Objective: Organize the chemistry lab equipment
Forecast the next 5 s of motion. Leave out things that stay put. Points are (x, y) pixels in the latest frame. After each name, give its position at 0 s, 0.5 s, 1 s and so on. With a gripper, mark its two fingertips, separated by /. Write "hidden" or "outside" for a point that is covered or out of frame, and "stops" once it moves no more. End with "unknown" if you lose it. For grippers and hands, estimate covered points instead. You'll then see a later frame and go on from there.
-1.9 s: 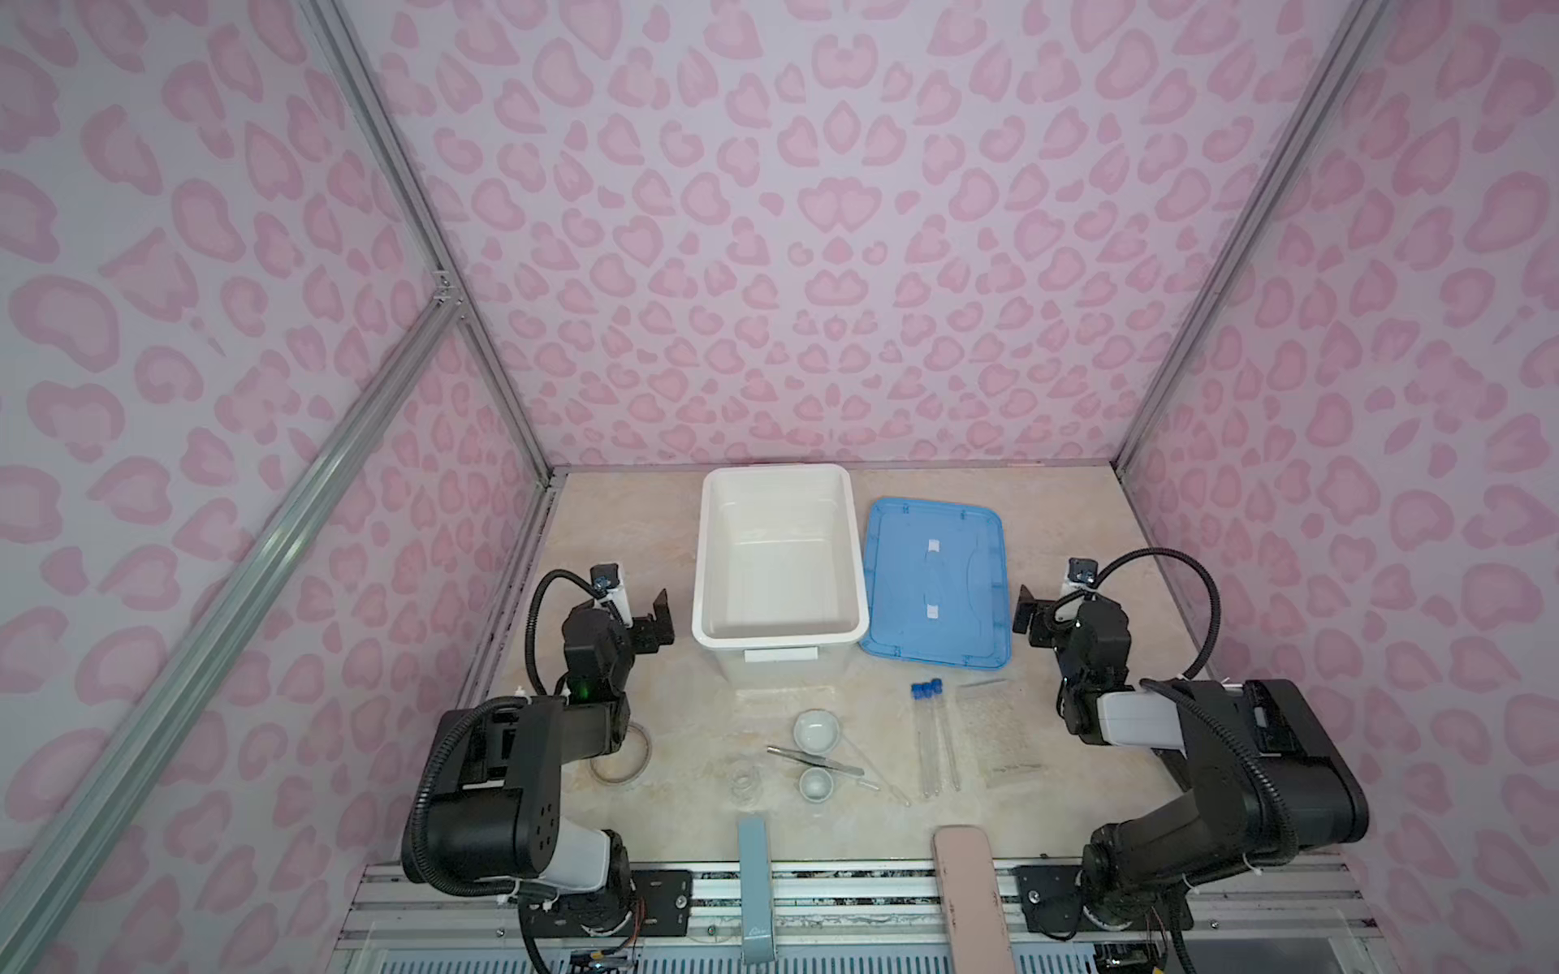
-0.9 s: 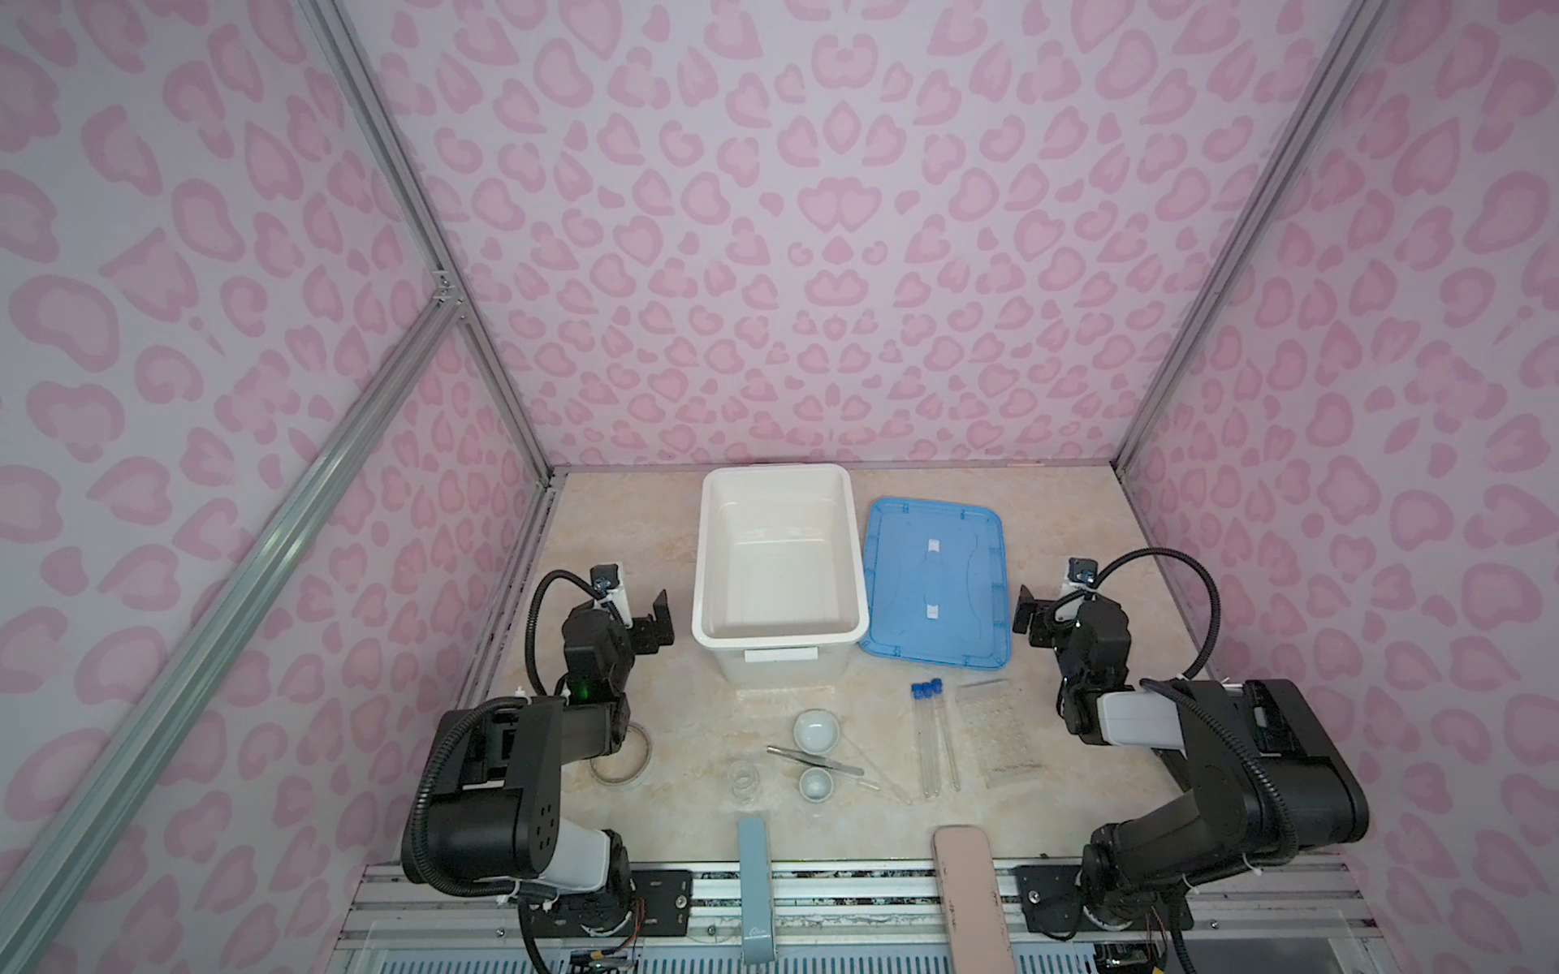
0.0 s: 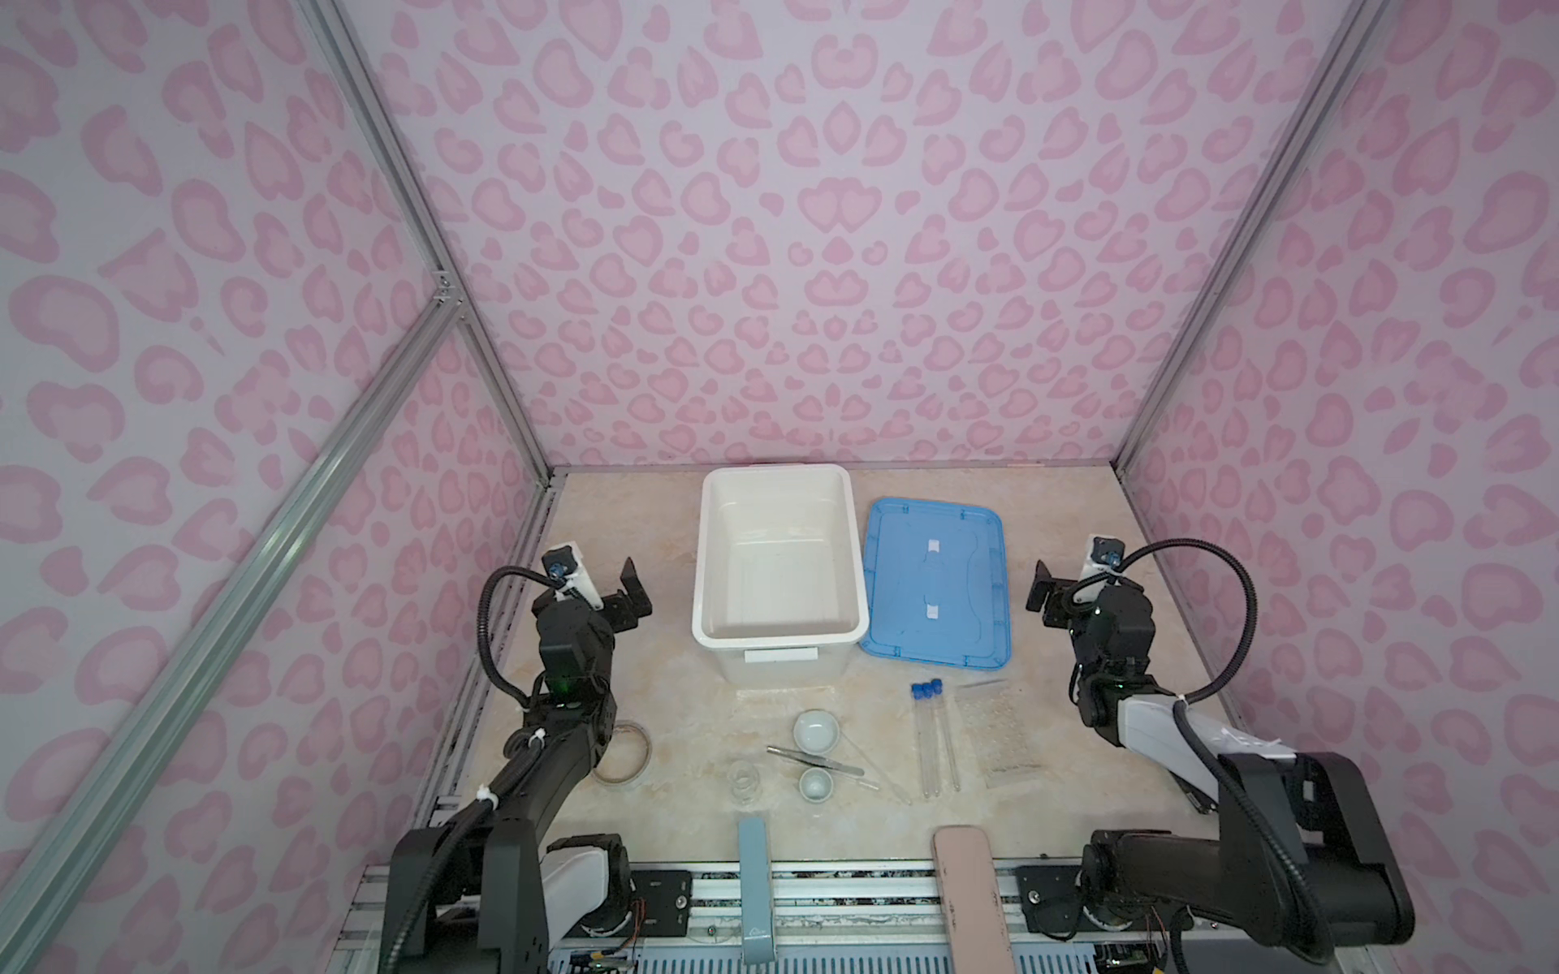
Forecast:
blue-capped test tube: (921, 740) (921, 740) (921, 740) (921, 740) (921, 740) (921, 740) (916, 740) (913, 736) (914, 726) (927, 699) (945, 671)
robot's left gripper: (568, 578)/(630, 562) (635, 551)/(693, 530) (818, 594)/(881, 599) (918, 677)/(964, 691) (914, 716)/(945, 727) (905, 722)/(929, 730) (902, 730)/(922, 737) (904, 728)/(921, 734) (905, 723)/(915, 726) (925, 684)/(935, 688) (935, 672)/(945, 678)
robot's right gripper: (1041, 564)/(1107, 572) (1042, 543)/(1100, 560) (980, 575)/(1028, 580) (988, 606)/(1039, 616) (995, 631)/(1050, 643) (996, 636)/(1051, 649) (997, 636)/(1052, 649) (996, 630)/(1050, 642) (999, 622)/(1051, 632) (986, 623)/(1025, 633) (948, 634)/(972, 638)

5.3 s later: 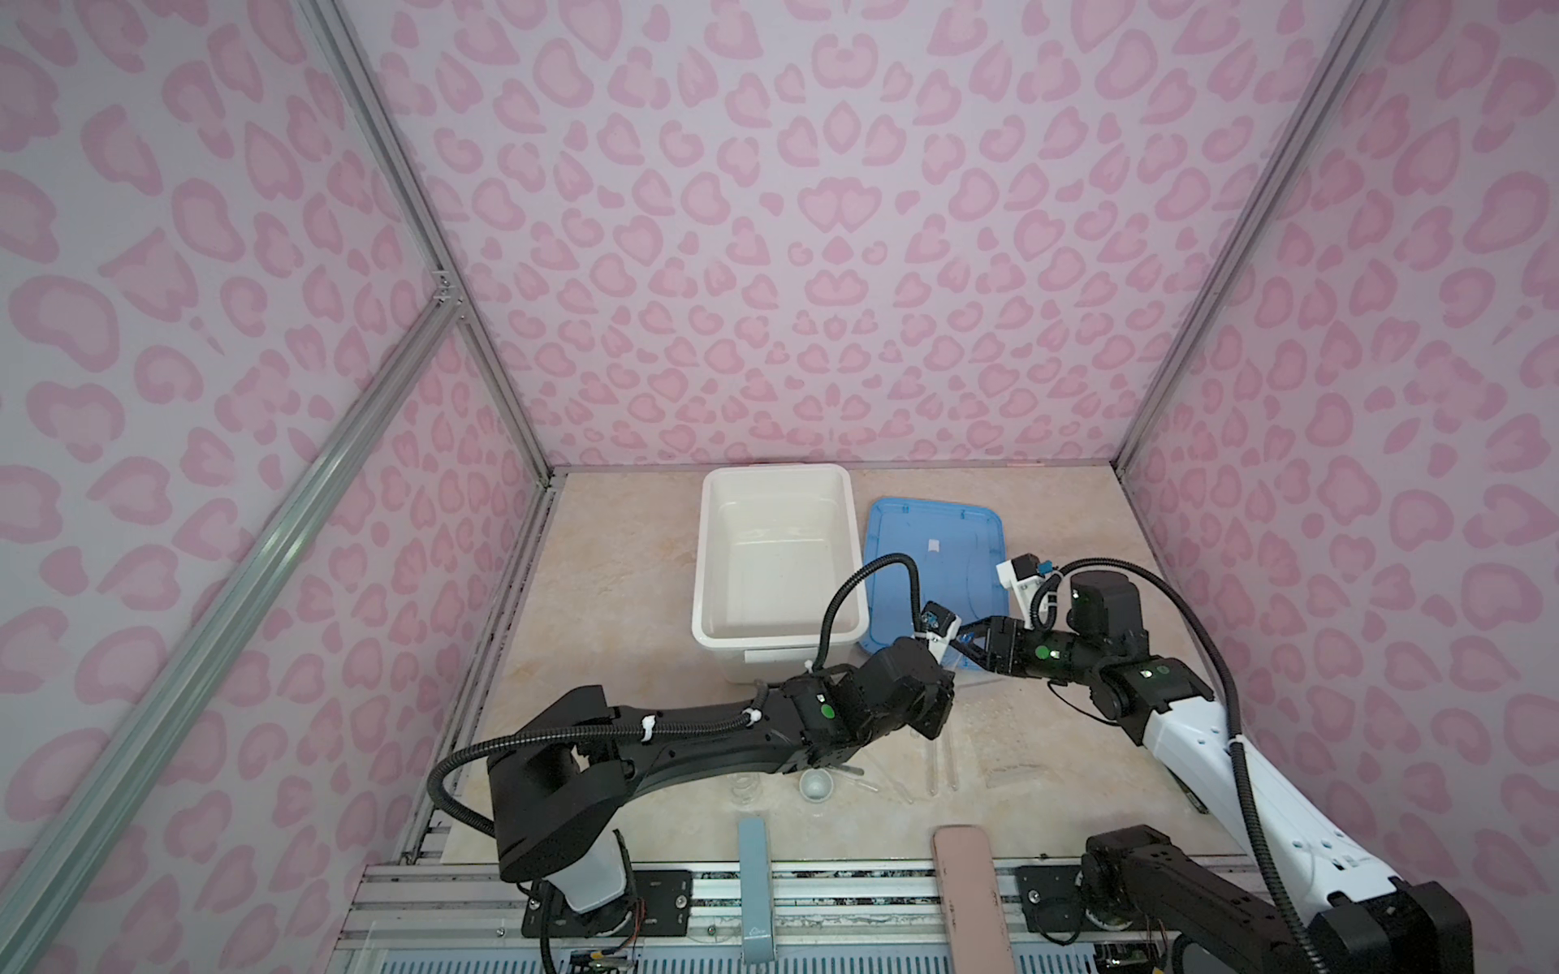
blue-capped test tube: (952, 665) (956, 665) (969, 665) (1008, 669) stops
robot's left gripper: (943, 670)/(953, 676) (942, 671)/(953, 678) (924, 646)/(989, 677) (929, 673)/(994, 685) (932, 688)/(994, 699) (928, 691)/(991, 703) (921, 690)/(984, 701) (913, 687)/(978, 698) (906, 690)/(962, 701) (914, 719)/(949, 732) (918, 730)/(943, 740)
robot's right gripper: (946, 636)/(961, 639) (949, 638)/(956, 640) (973, 627)/(979, 627) (1013, 634)/(1024, 633) (1032, 640)/(1043, 640) (1028, 647)/(1039, 648) (1019, 652)/(1030, 652) (1002, 649)/(1058, 656) (1028, 607)/(1094, 622) (1019, 607)/(1084, 618) (1018, 620)/(1082, 629)

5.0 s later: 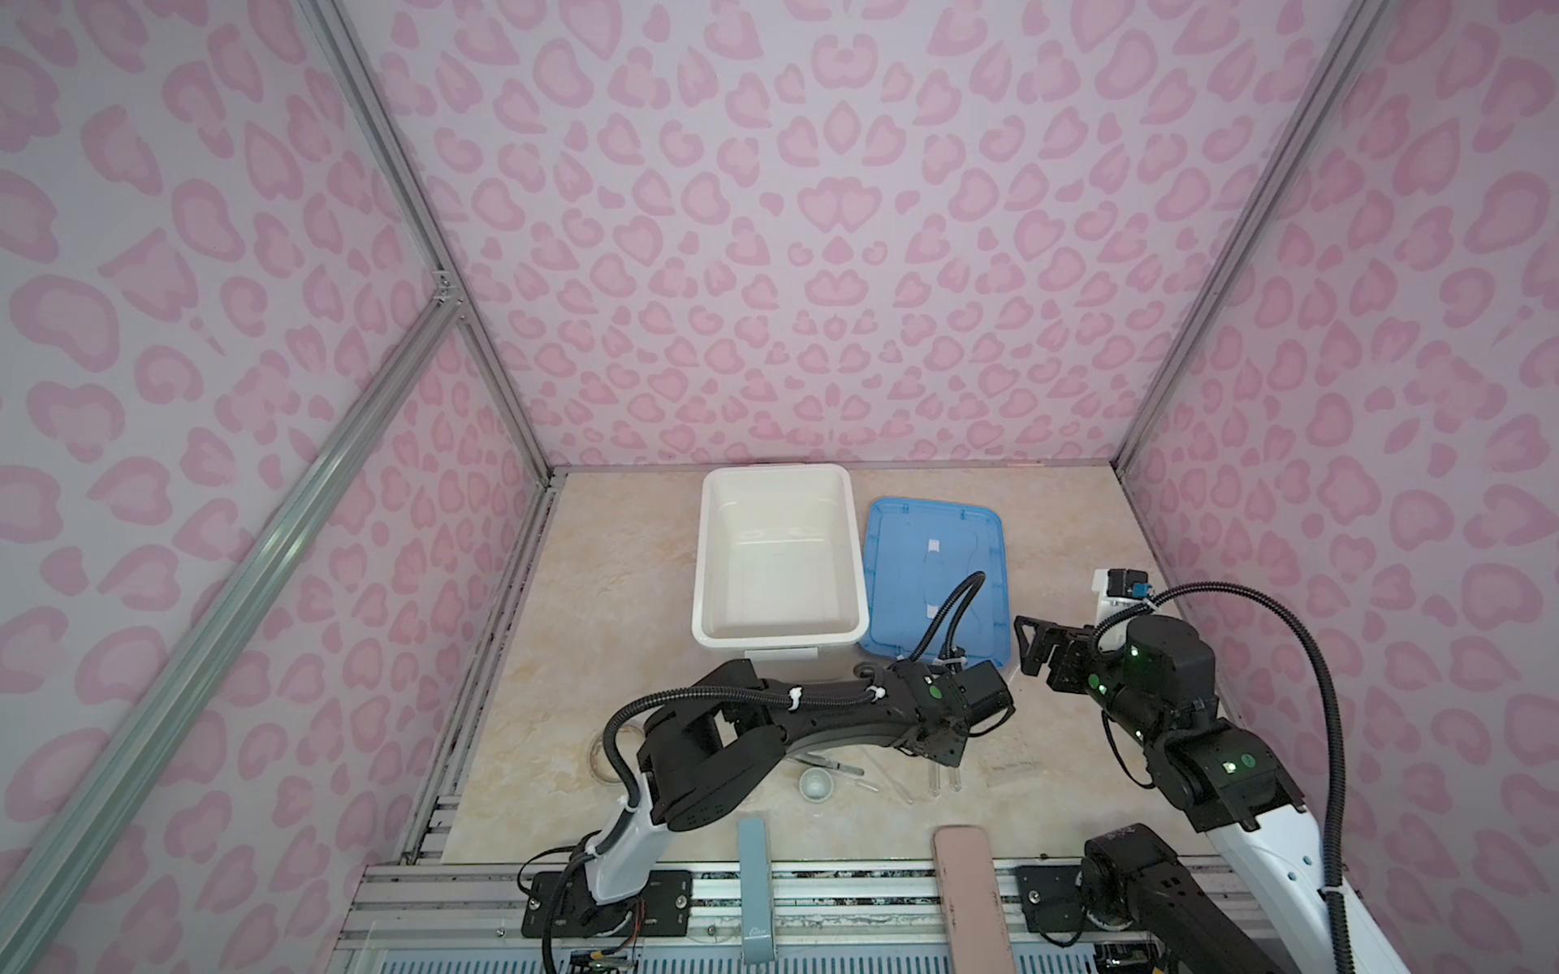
blue-capped test tube: (931, 738) (931, 738) (926, 734) (919, 728) (924, 695) (932, 671) (938, 665) (943, 662) (998, 666) (1052, 676) (1047, 687)
robot's left gripper: (918, 730)/(943, 740) (918, 734)/(938, 743) (917, 735)/(933, 741) (910, 725)/(922, 729) (918, 687)/(929, 692) (935, 672)/(946, 679) (939, 673)/(950, 680) (936, 666)/(964, 683) (932, 658)/(995, 686) (931, 670)/(995, 686) (933, 679)/(997, 694)
robot's right gripper: (1018, 620)/(1082, 629) (1017, 622)/(1081, 631) (1016, 625)/(1079, 634) (1013, 622)/(1076, 631) (995, 592)/(1042, 601) (943, 621)/(974, 621) (941, 623)/(953, 623) (948, 623)/(954, 624) (993, 625)/(1001, 624) (1071, 640)/(1081, 641) (1059, 656)/(1069, 657)

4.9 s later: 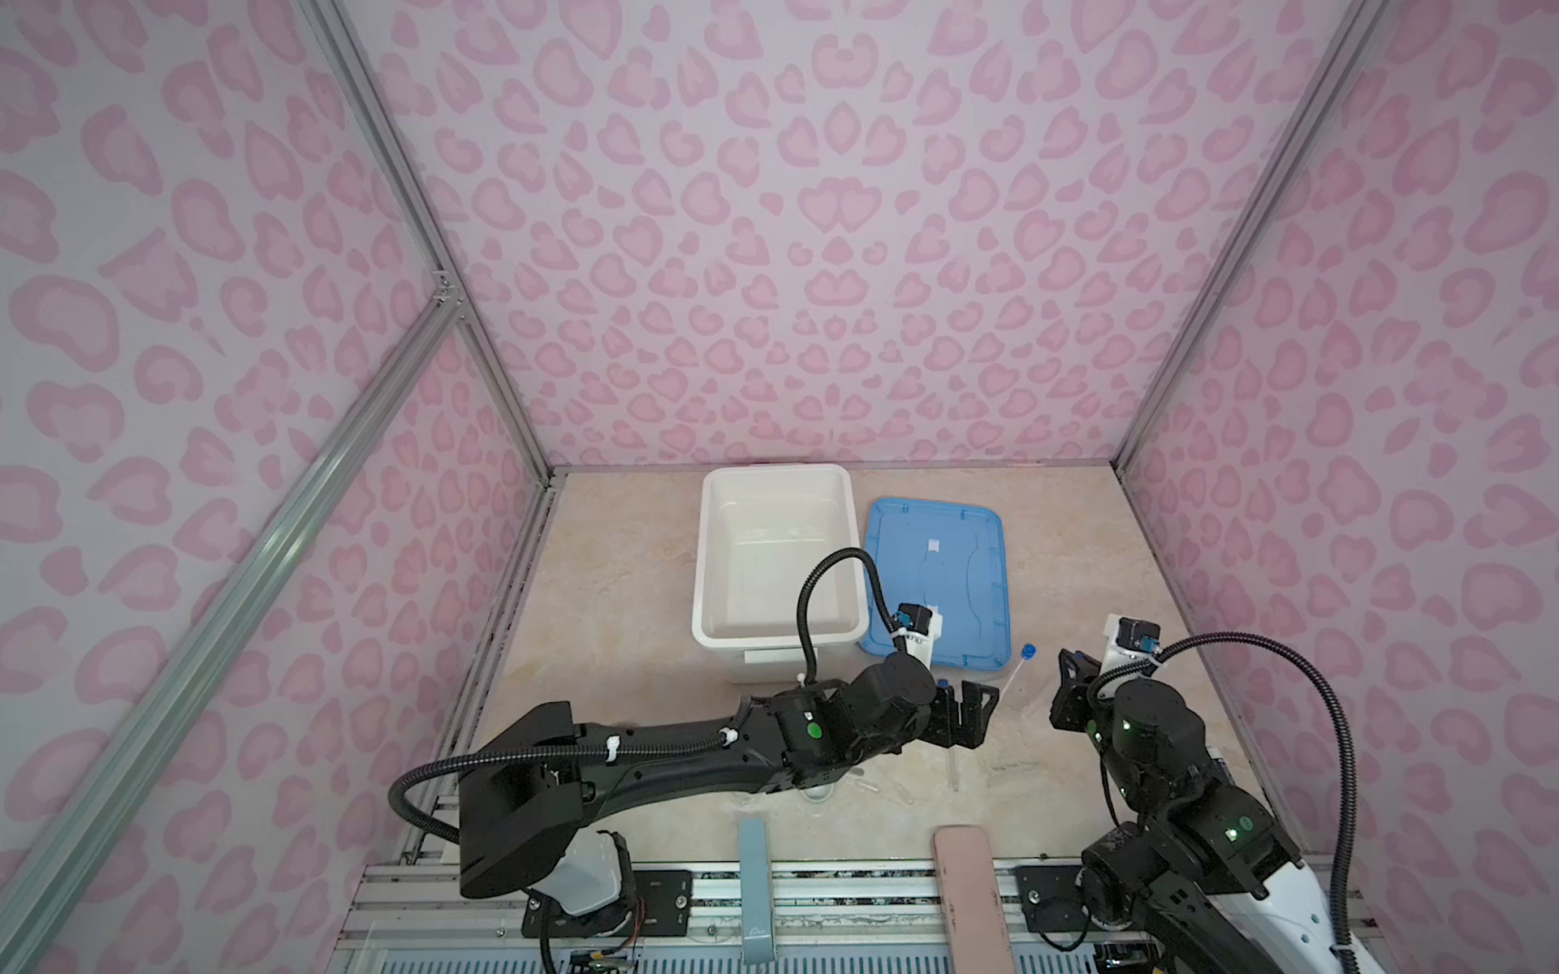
robot's left gripper: (933, 679)/(997, 693) (933, 681)/(997, 697) (935, 683)/(999, 698) (933, 684)/(996, 699) (925, 686)/(989, 699) (923, 686)/(987, 699) (915, 685)/(976, 697) (944, 716)/(975, 725) (941, 730)/(962, 738) (923, 735)/(939, 742) (916, 740)/(926, 743)
robot's right gripper: (1062, 653)/(1071, 655) (1055, 659)/(1065, 660) (1051, 660)/(1060, 662) (1034, 665)/(1044, 666) (1036, 665)/(1049, 666) (1027, 664)/(1061, 668) (1041, 628)/(1114, 643) (1063, 573)/(1125, 592) (1056, 577)/(1119, 593) (1056, 581)/(1119, 597) (1044, 585)/(1104, 599)

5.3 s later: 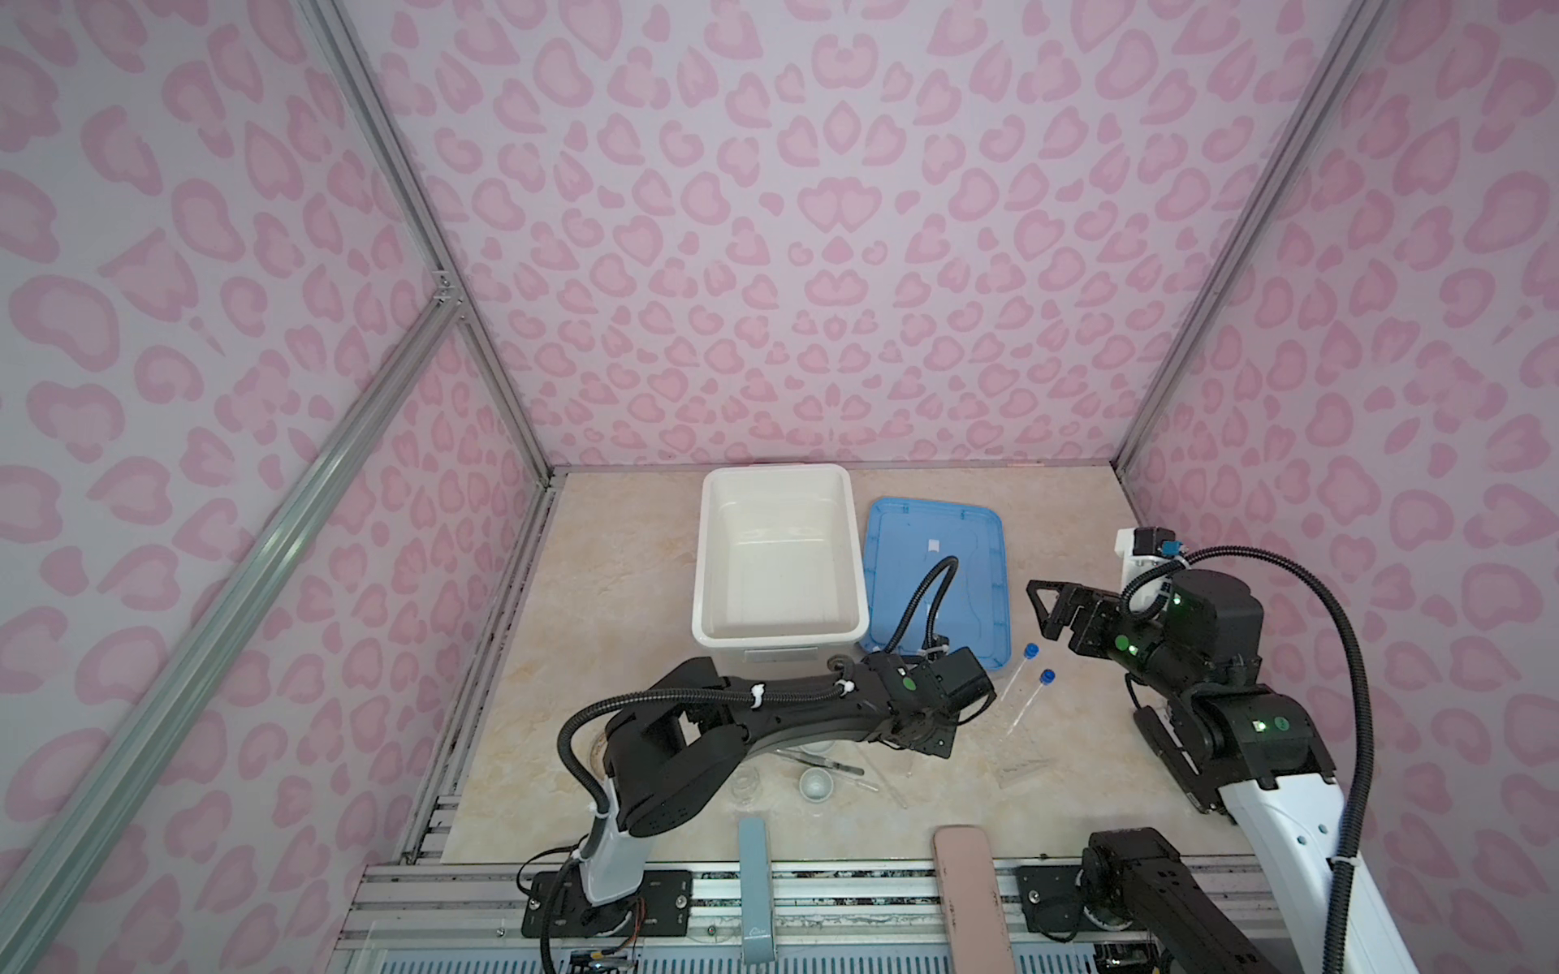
blue-capped test tube: (931, 718) (938, 674) (941, 671) (944, 667) (961, 666) (1004, 674) (1047, 689) (1061, 699) (1057, 705) (1054, 710) (1050, 717)
robot's left gripper: (920, 727)/(929, 730) (929, 689)/(939, 692) (943, 676)/(953, 681) (942, 677)/(951, 682) (932, 674)/(961, 690) (926, 665)/(991, 698) stops
robot's right gripper: (1030, 584)/(1087, 597) (993, 591)/(1034, 599) (940, 613)/(968, 614) (946, 618)/(958, 619) (951, 625)/(958, 626) (1007, 638)/(1016, 637) (1058, 658)/(1068, 659) (1083, 667)/(1094, 670) (1083, 673)/(1093, 676) (1077, 677)/(1087, 680) (1067, 673)/(1077, 676)

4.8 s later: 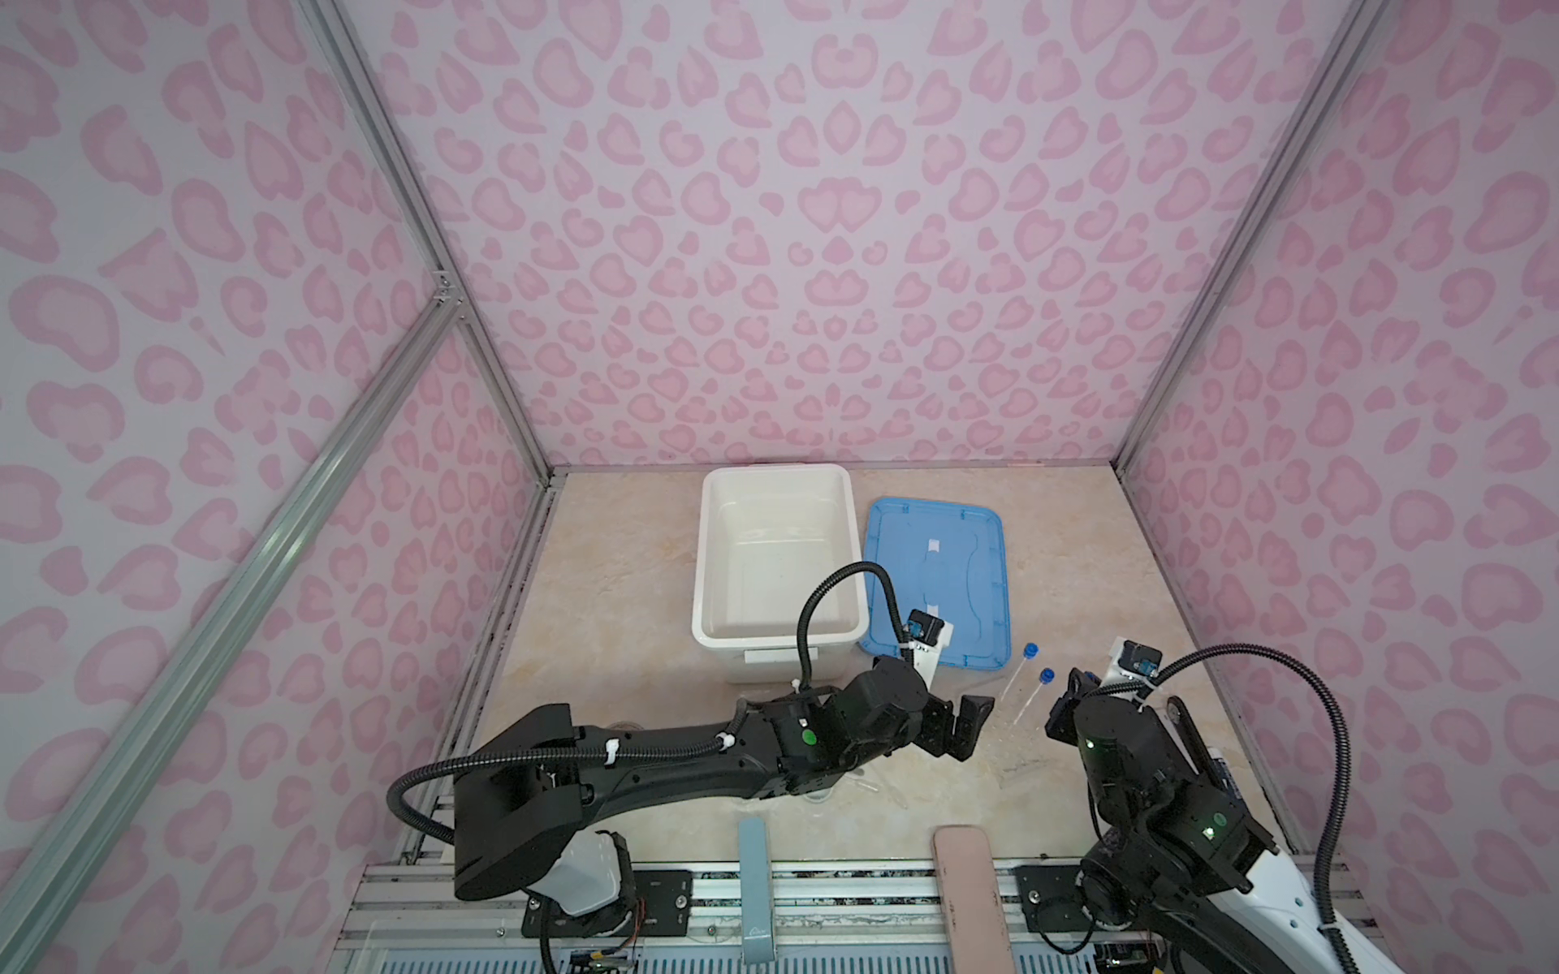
robot's left gripper: (931, 671)/(993, 704) (931, 671)/(993, 704) (930, 671)/(992, 703) (931, 665)/(994, 697) (882, 579)/(952, 600) (712, 541)/(768, 535) (682, 541)/(718, 539) (687, 537)/(698, 536) (662, 557)/(670, 553) (665, 574)/(684, 564) (653, 537)/(676, 532)
robot's right gripper: (1071, 674)/(1082, 677) (1059, 673)/(1070, 676) (1049, 676)/(1067, 679) (1054, 652)/(1107, 665) (1029, 593)/(1106, 598) (930, 549)/(1001, 533) (881, 578)/(943, 556) (879, 586)/(940, 564) stops

